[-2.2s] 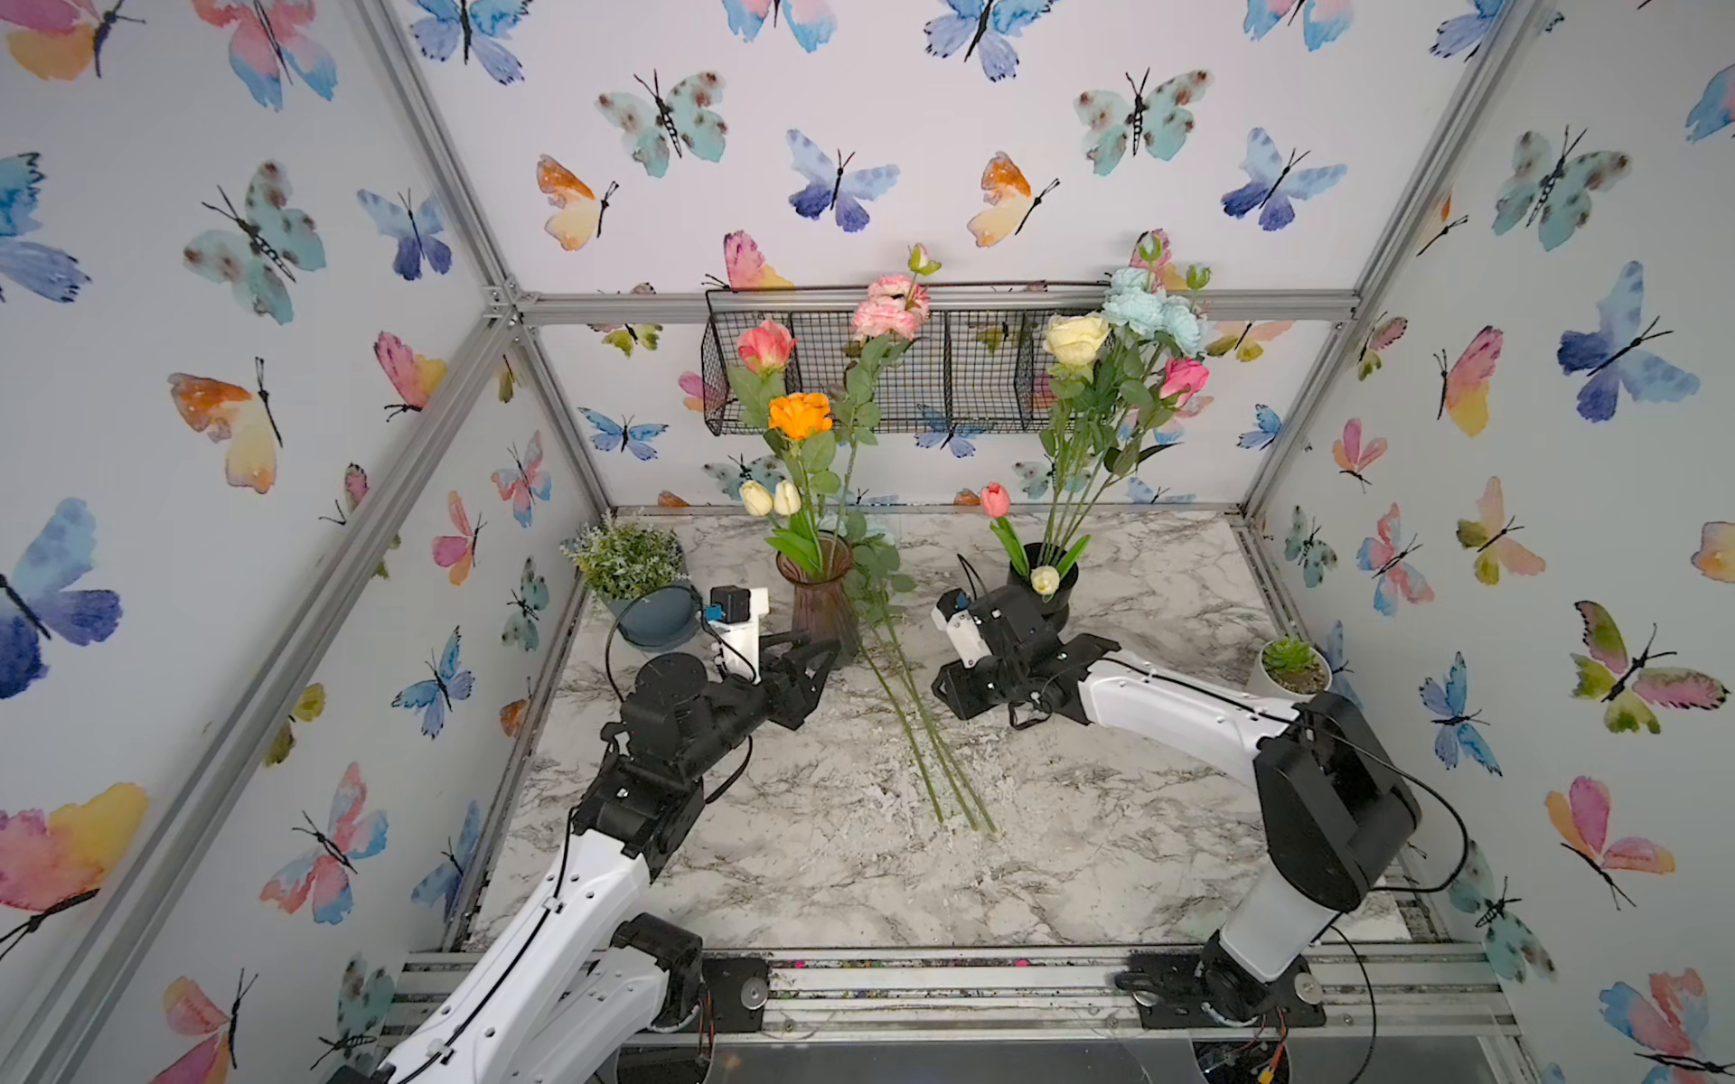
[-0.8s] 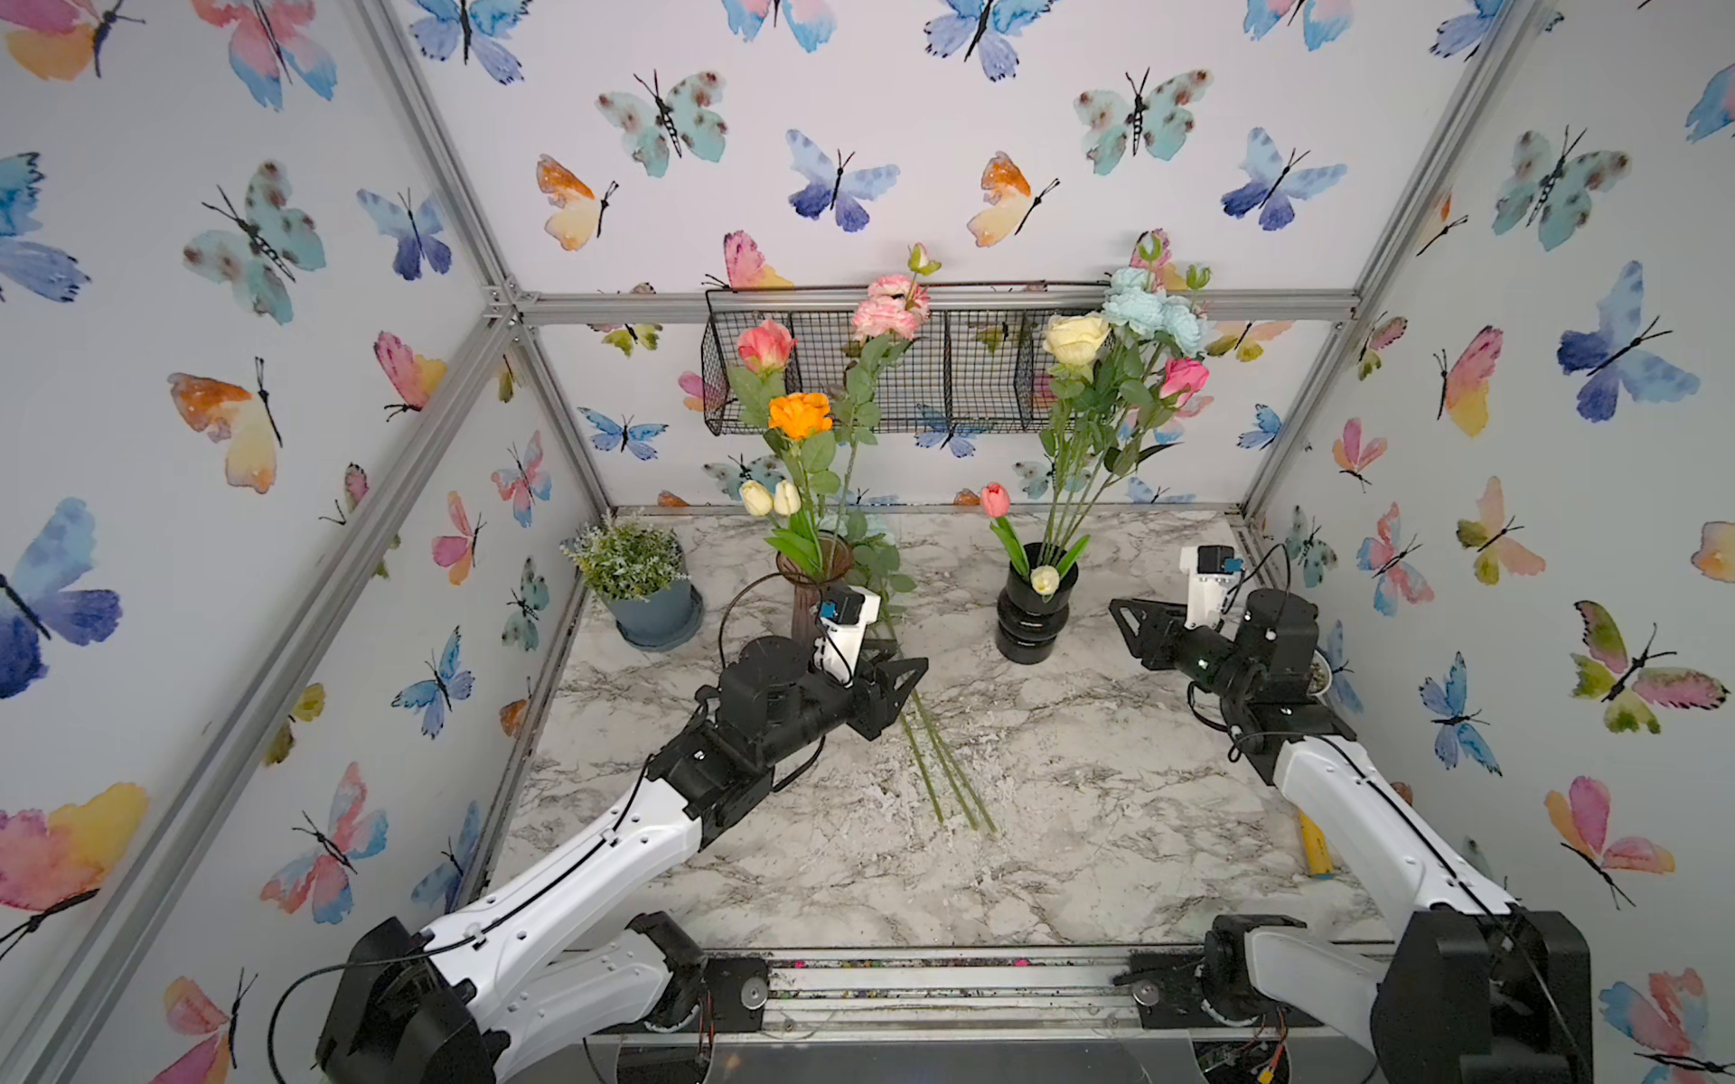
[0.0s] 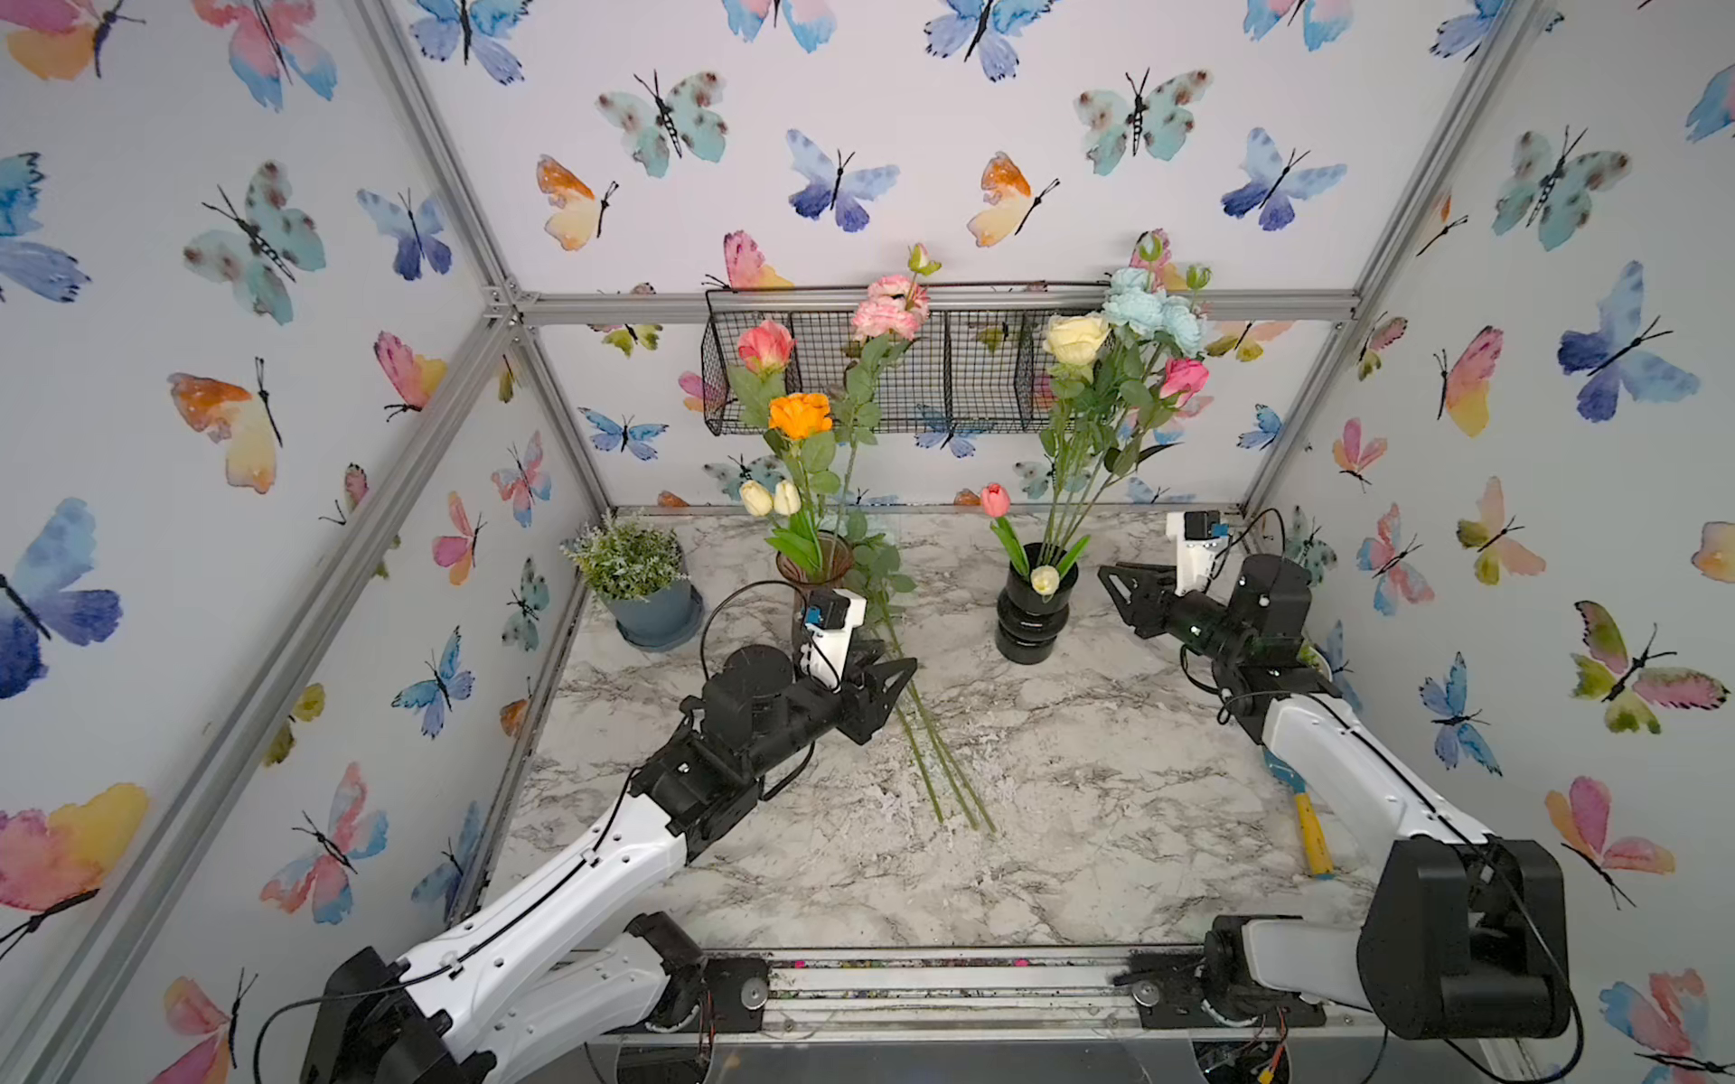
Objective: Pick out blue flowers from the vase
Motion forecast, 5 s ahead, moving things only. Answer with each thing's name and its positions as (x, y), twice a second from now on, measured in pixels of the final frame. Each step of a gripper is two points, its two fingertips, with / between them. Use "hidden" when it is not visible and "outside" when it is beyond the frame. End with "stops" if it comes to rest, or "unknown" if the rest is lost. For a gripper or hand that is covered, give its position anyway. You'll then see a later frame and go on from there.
robot's left gripper: (885, 646)/(914, 663) (890, 651)/(919, 667) (886, 644)/(915, 660) (880, 640)/(910, 655) (874, 637)/(904, 652) (866, 639)/(897, 654) (859, 641)/(890, 655) stops
robot's right gripper: (1100, 570)/(1114, 568) (1084, 539)/(1100, 534) (1057, 519)/(1072, 515) (1062, 499)/(1078, 496) (1063, 476)/(1081, 474) (1058, 471)/(1075, 468) (1056, 471)/(1069, 470) (1054, 484)/(1055, 483) (1078, 463)/(1093, 461) (1064, 469)/(1082, 467) (1059, 469)/(1079, 467)

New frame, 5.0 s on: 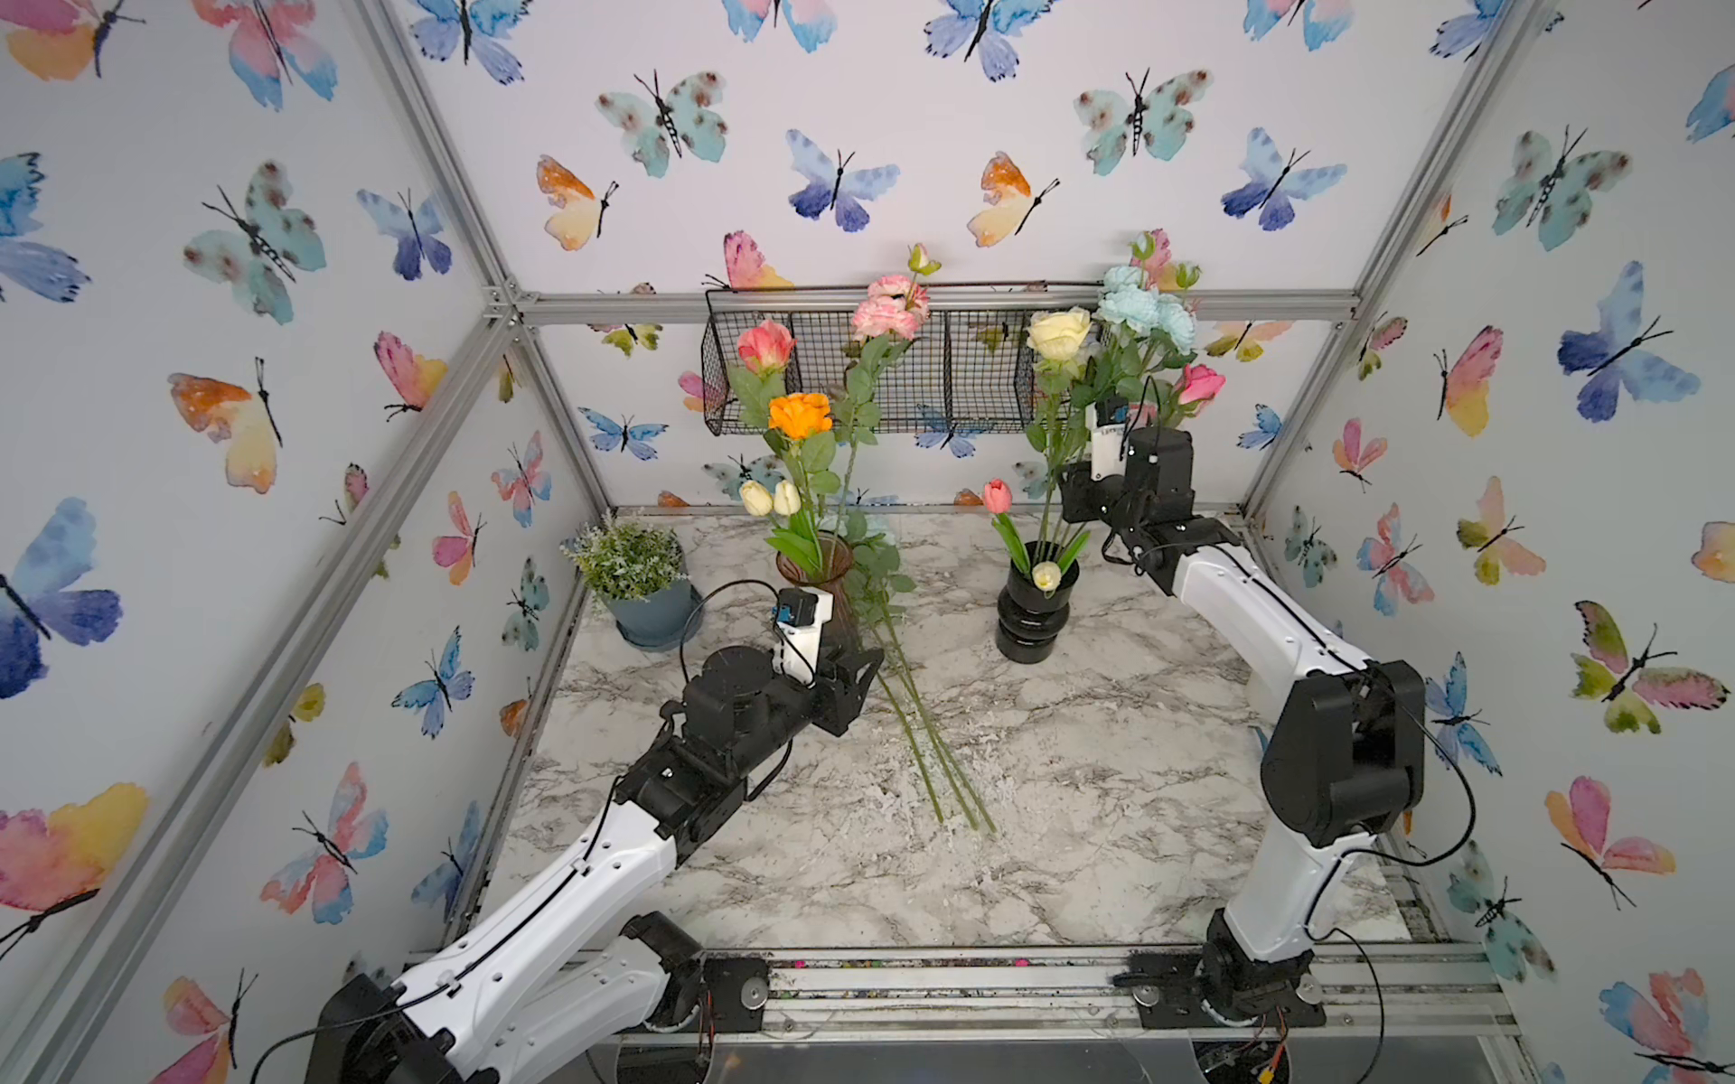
light blue peony stem: (1103, 398) (1079, 388) (1106, 356) (1139, 312) (1136, 334) (1130, 378) stops
robot's right gripper: (1059, 469)/(1079, 467) (1066, 471)/(1069, 471) (1085, 460)/(1088, 459) (1102, 427)/(1105, 426) (1086, 480)/(1091, 479) (1072, 507)/(1091, 503) (1081, 498)/(1083, 498) (1088, 487)/(1097, 485) (1072, 469)/(1088, 466) (1076, 454)/(1077, 454) (1078, 462)/(1098, 458)

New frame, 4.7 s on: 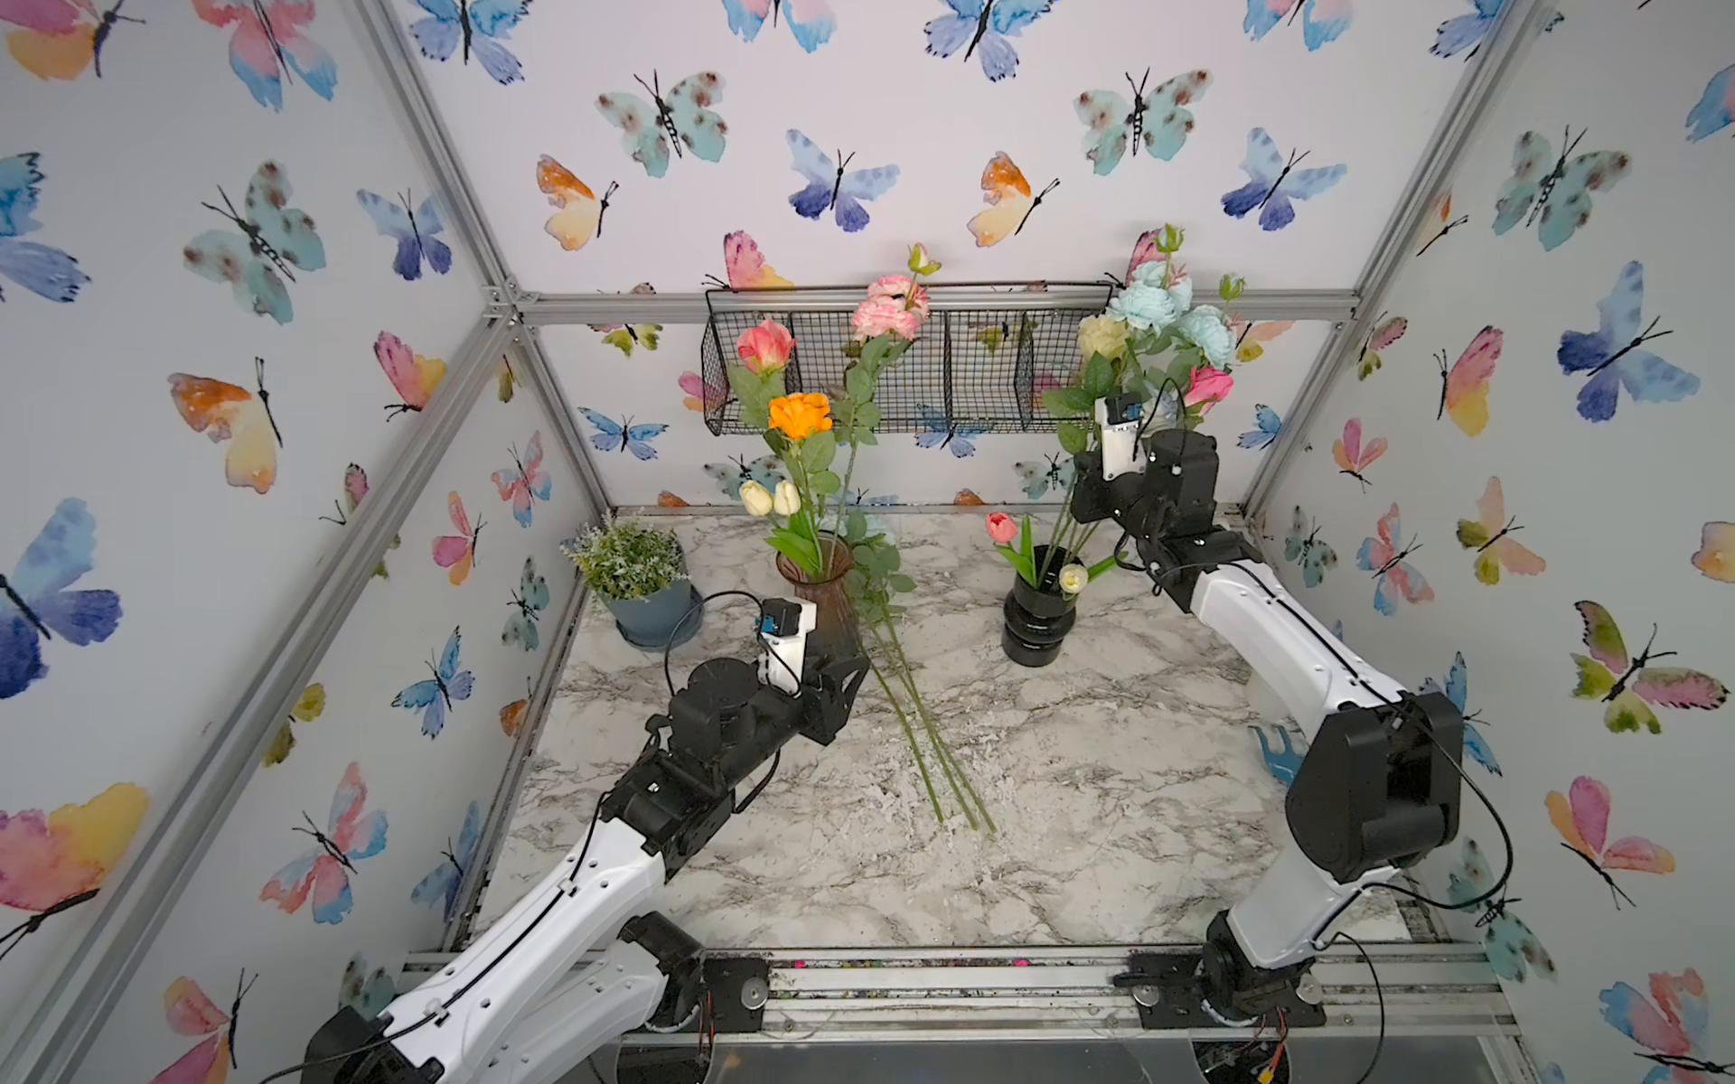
light blue peony stem: (1125, 379) (1122, 379) (1108, 377) (1105, 365) (1110, 336) (1163, 248) (1236, 163) (1103, 314) (1029, 369) (961, 430) (952, 454)
robot's left gripper: (836, 650)/(867, 662) (834, 649)/(866, 662) (828, 646)/(861, 658) (828, 646)/(861, 659) (829, 647)/(861, 659) (847, 635)/(879, 651) (901, 624)/(935, 654) (942, 631)/(976, 668) (961, 623)/(995, 659) (977, 647)/(1005, 675) (991, 652)/(1004, 664)
robot's right gripper: (1077, 457)/(1077, 457) (1076, 451)/(1097, 447) (1074, 450)/(1081, 449) (1087, 461)/(1090, 460) (1092, 445)/(1096, 445) (1132, 359)/(1135, 357) (1179, 301)/(1183, 299) (1086, 450)/(1089, 449) (1038, 494)/(1041, 492) (974, 550)/(976, 548) (968, 571)/(970, 569)

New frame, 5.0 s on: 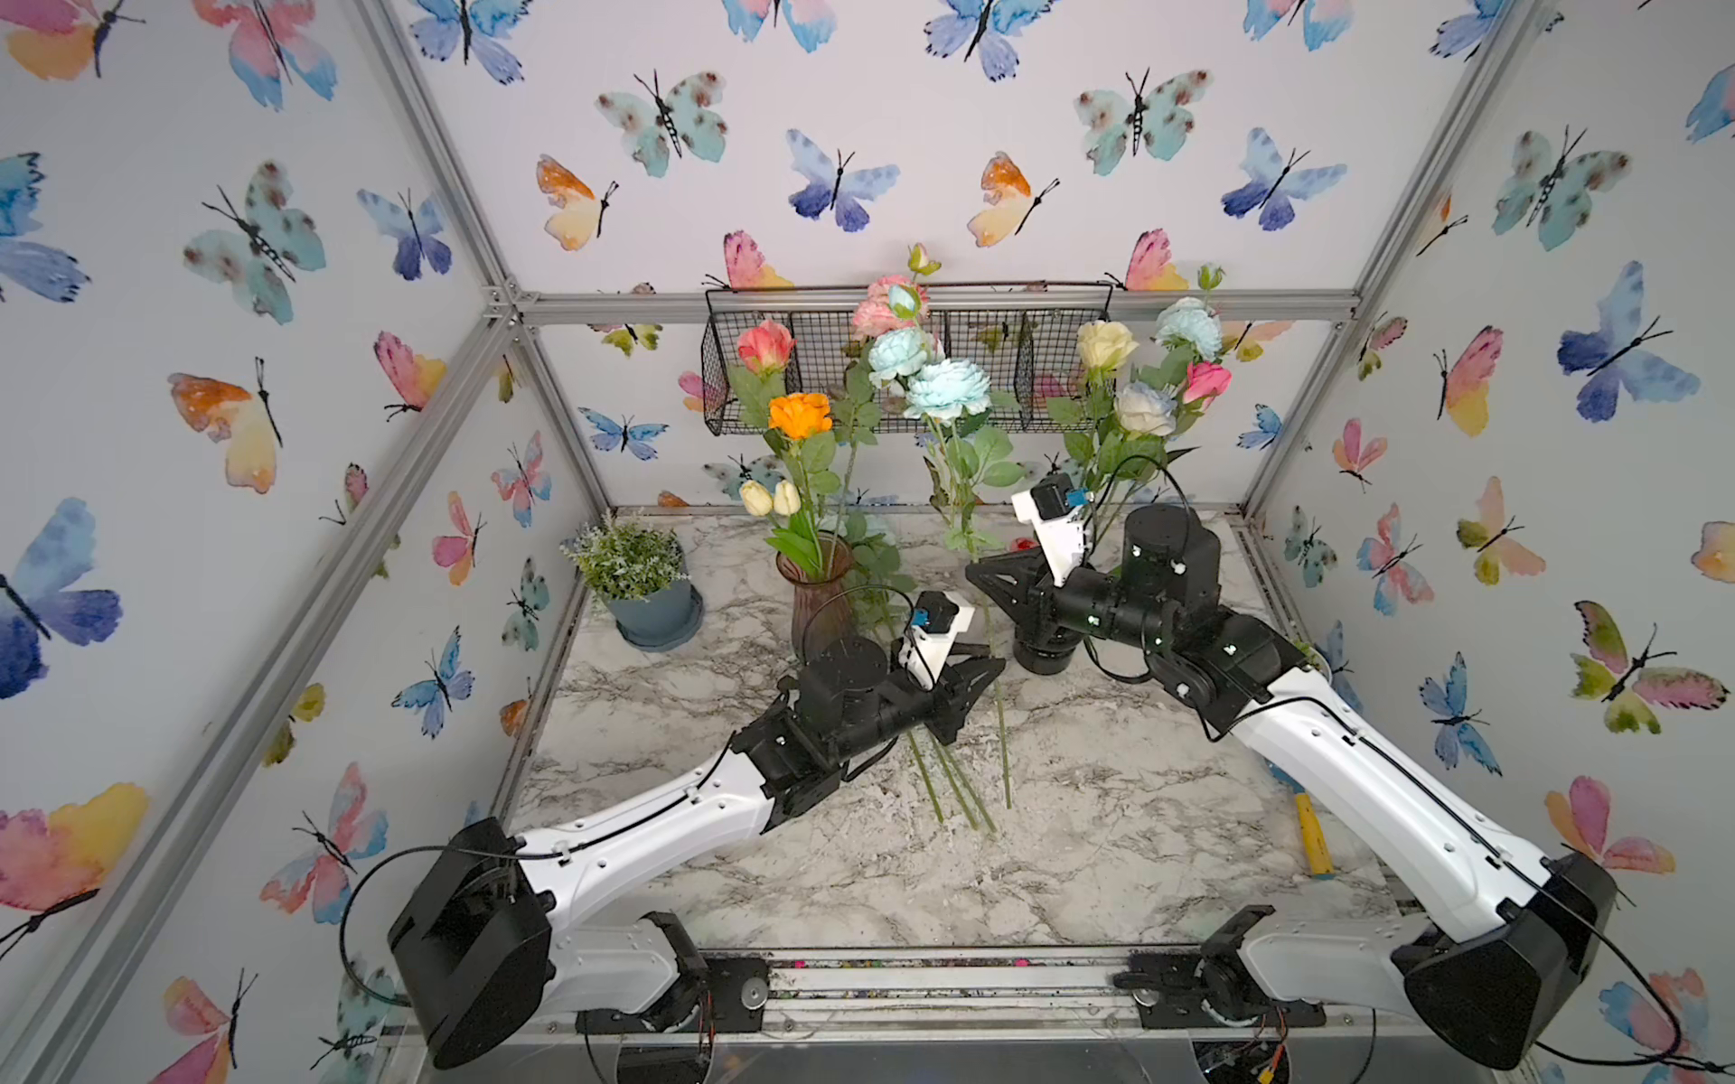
light blue peony stem: (951, 455) (951, 455) (968, 455) (953, 445) (907, 449) (911, 455) (924, 455) (939, 455) (972, 528) (942, 569) (898, 587)
robot's left gripper: (991, 652)/(1004, 664) (988, 647)/(1011, 668) (992, 655)/(995, 657) (981, 651)/(982, 653) (947, 642)/(949, 644) (949, 644)/(951, 646) (951, 645)/(953, 646) (921, 640)/(954, 660) (858, 634)/(894, 651) (819, 643)/(854, 655) (792, 651)/(826, 659)
robot's right gripper: (968, 570)/(970, 568) (969, 570)/(971, 568) (963, 578)/(971, 570) (982, 596)/(1003, 574) (978, 672)/(996, 651) (957, 675)/(971, 655) (933, 683)/(936, 678) (944, 680)/(945, 679) (992, 730)/(994, 729) (985, 756)/(987, 755) (950, 719)/(952, 718)

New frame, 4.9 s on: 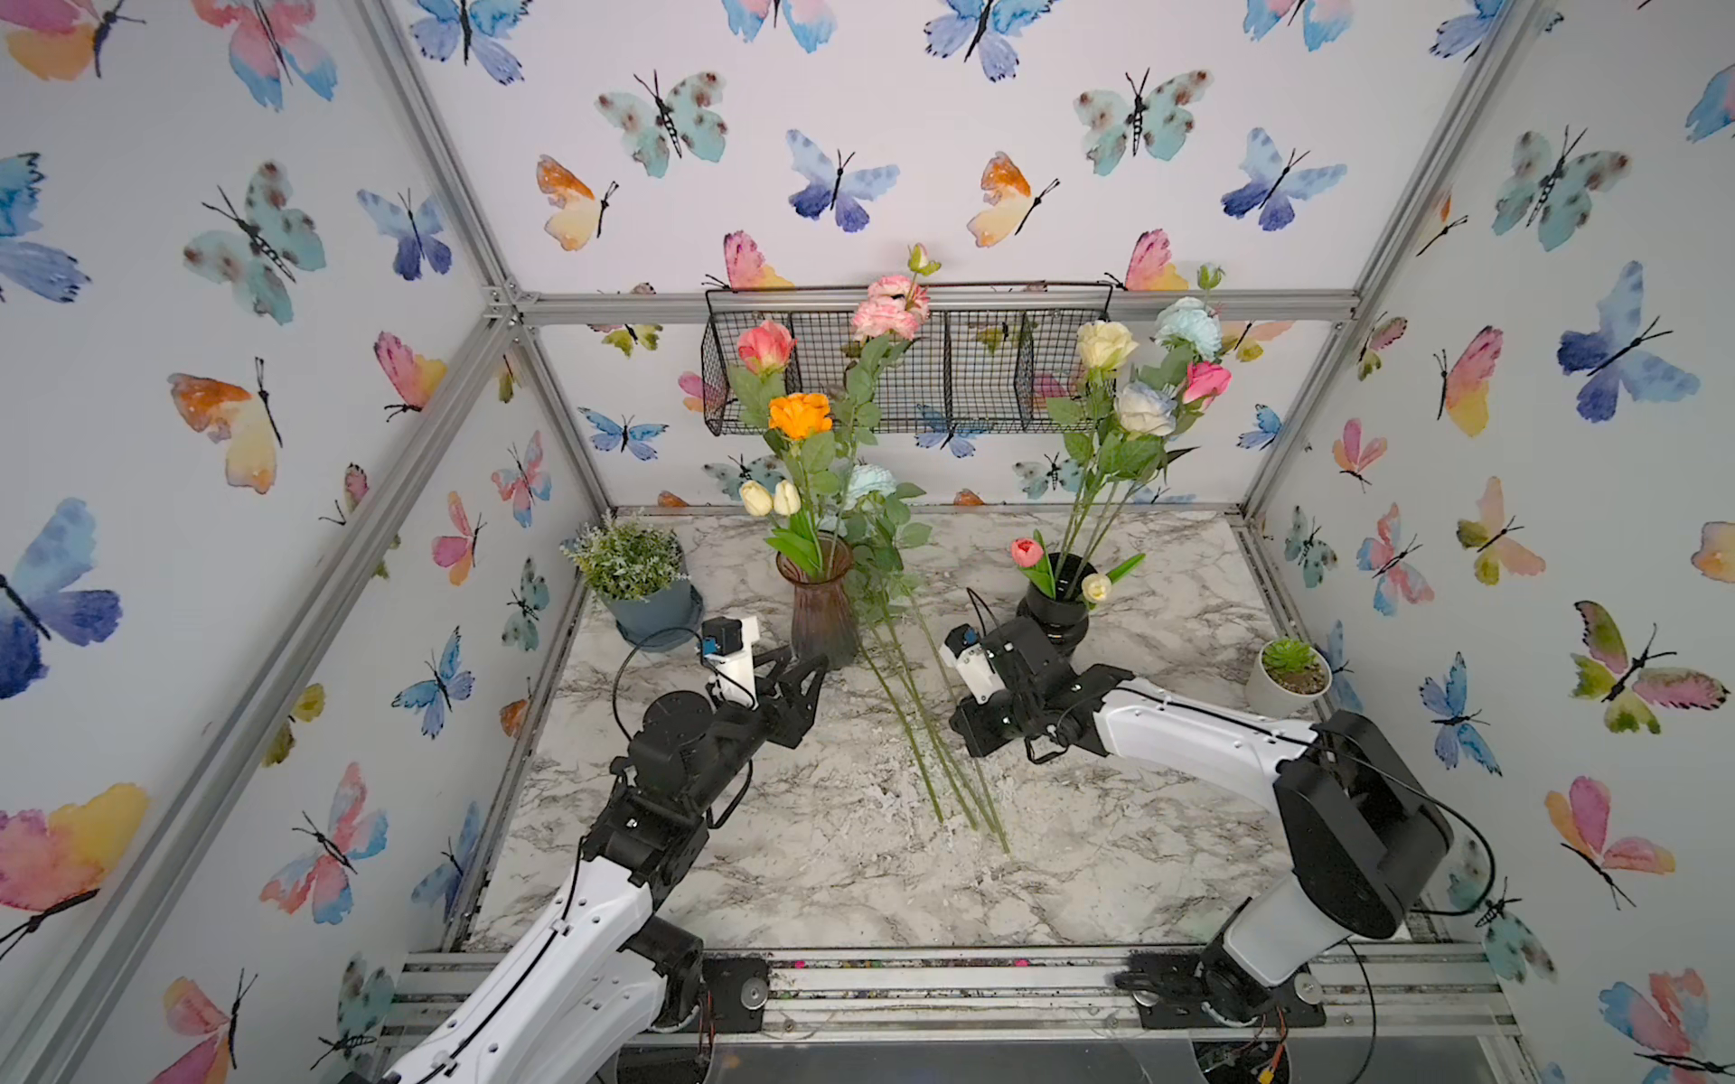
blue and white rose: (1114, 472) (1114, 472) (1114, 472) (1114, 472) (1114, 472) (1114, 472) (1114, 472) (1118, 474) (1118, 474) (1117, 460) (1132, 426)
robot's left gripper: (793, 651)/(827, 659) (792, 651)/(825, 660) (801, 657)/(834, 666) (889, 649)/(924, 669) (894, 655)/(928, 676) (875, 658)/(909, 678) (858, 658)/(892, 675) (849, 657)/(883, 674) stops
robot's right gripper: (954, 723)/(956, 722) (941, 704)/(954, 697) (974, 675)/(995, 664) (1141, 601)/(1172, 600) (1111, 474)/(1137, 471) (1076, 525)/(1099, 522) (1071, 522)/(1094, 519) (1067, 528)/(1089, 525) (1070, 524)/(1084, 522) (1077, 521)/(1083, 520) (1096, 483)/(1101, 482)

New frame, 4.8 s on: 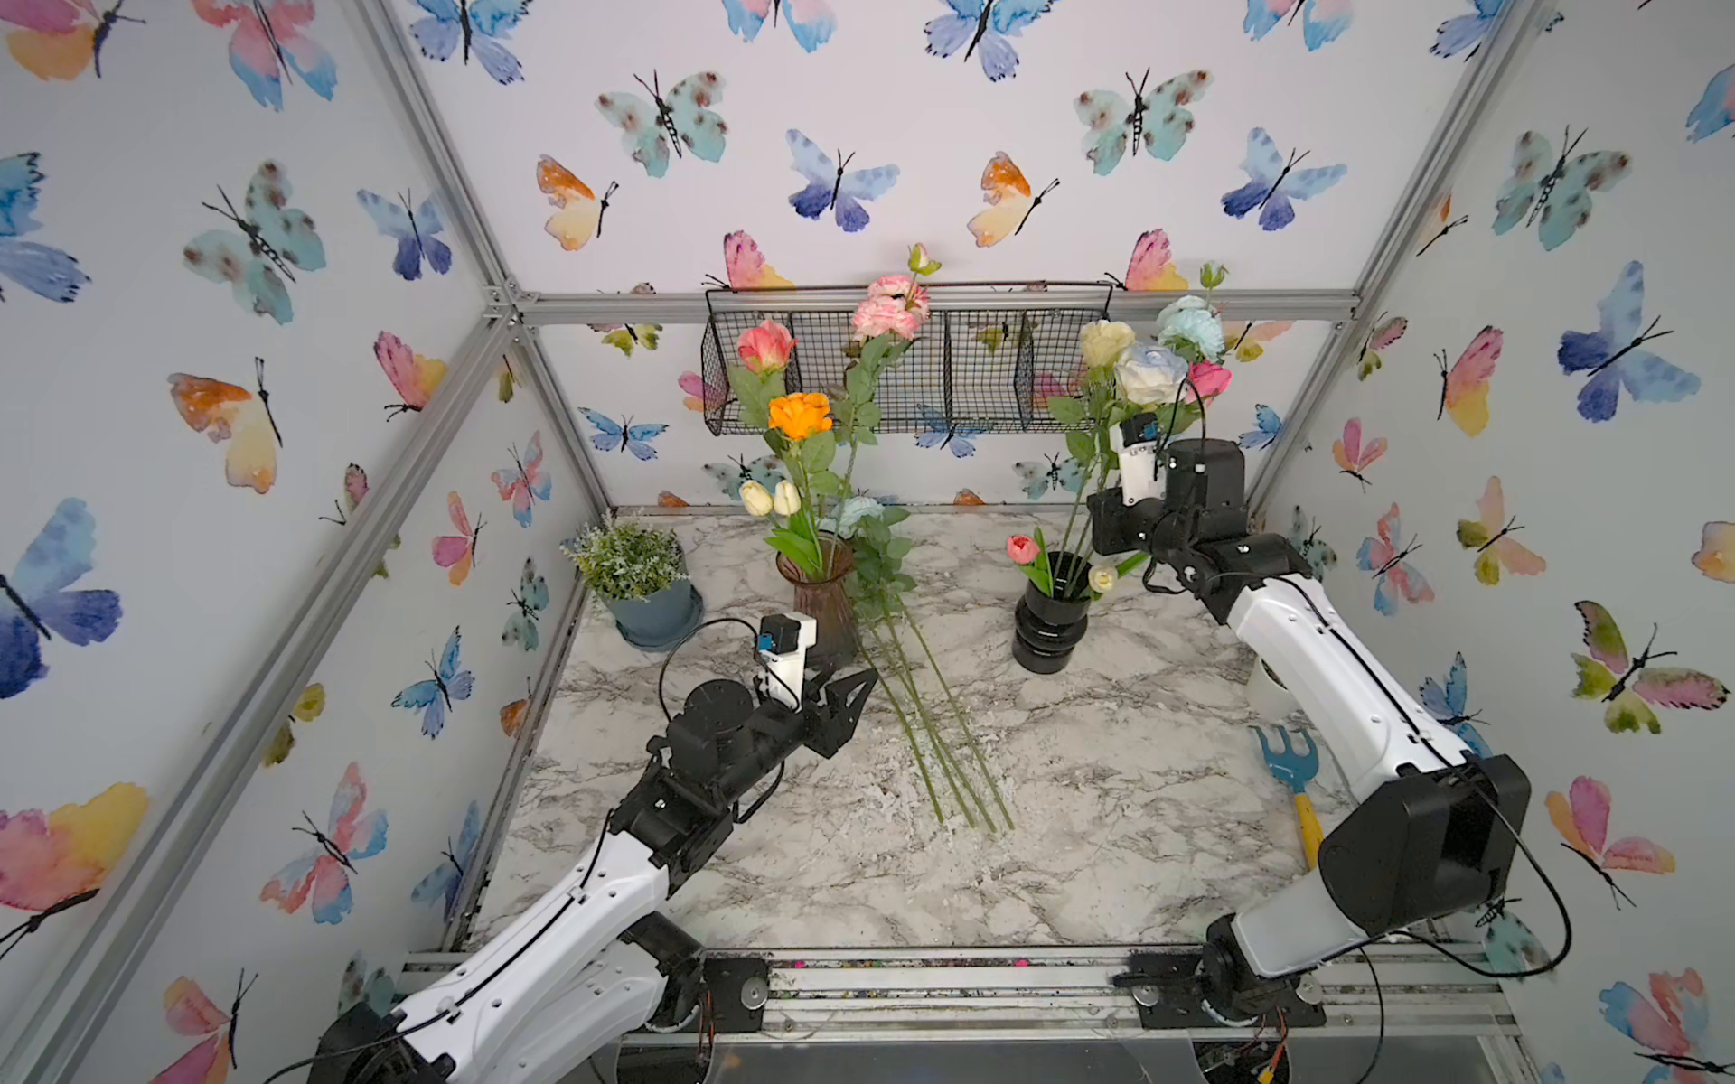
blue and white rose: (1117, 447) (1163, 385) (1209, 322) (1082, 442) (1046, 481) (1011, 519) (976, 558) (934, 535) (929, 530) (915, 527) (926, 544)
robot's left gripper: (841, 657)/(874, 673) (868, 659)/(900, 678) (910, 649)/(943, 675) (934, 633)/(967, 666) (950, 643)/(981, 676) (962, 659)/(964, 661) (958, 667)/(960, 668) (928, 646)/(930, 648) (927, 646)/(929, 647) (940, 648)/(942, 650) (902, 643)/(933, 665)
robot's right gripper: (1092, 500)/(1098, 499) (1114, 417)/(1121, 415) (1124, 409)/(1132, 405) (1031, 527)/(1037, 522) (946, 611)/(952, 605) (945, 617)/(952, 609) (943, 626)/(965, 605) (958, 686)/(981, 661) (937, 695)/(956, 670) (920, 684)/(922, 682) (938, 683)/(940, 681)

